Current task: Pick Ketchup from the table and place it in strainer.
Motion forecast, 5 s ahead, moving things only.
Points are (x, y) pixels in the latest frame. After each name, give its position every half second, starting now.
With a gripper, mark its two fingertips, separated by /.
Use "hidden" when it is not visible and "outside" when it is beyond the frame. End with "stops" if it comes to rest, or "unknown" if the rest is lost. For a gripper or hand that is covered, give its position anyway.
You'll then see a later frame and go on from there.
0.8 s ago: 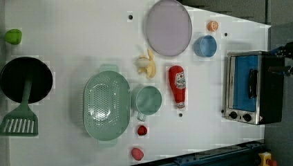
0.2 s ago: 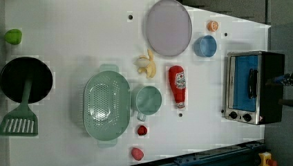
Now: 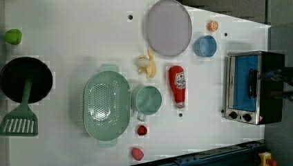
red ketchup bottle: (178, 86) (178, 86) (178, 86) (177, 85) (177, 85) (181, 83) (203, 80) (201, 79) (164, 92) (122, 106) (107, 106)
black robot gripper: (260, 76)/(270, 94) (211, 80)/(229, 82) (194, 83)/(211, 83) (180, 85)/(197, 84) (169, 87)/(184, 86) (175, 85)/(187, 84) (196, 82)/(209, 82) (191, 81)/(206, 83) (153, 94)/(169, 95) (113, 107)/(129, 107) (101, 105)/(119, 106)

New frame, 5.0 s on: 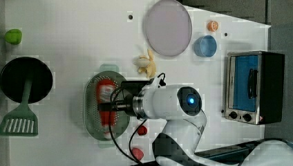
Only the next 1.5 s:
black robot gripper: (98, 107)/(116, 107) (139, 84)/(159, 91) (183, 63)/(205, 77) (252, 55)/(266, 81)

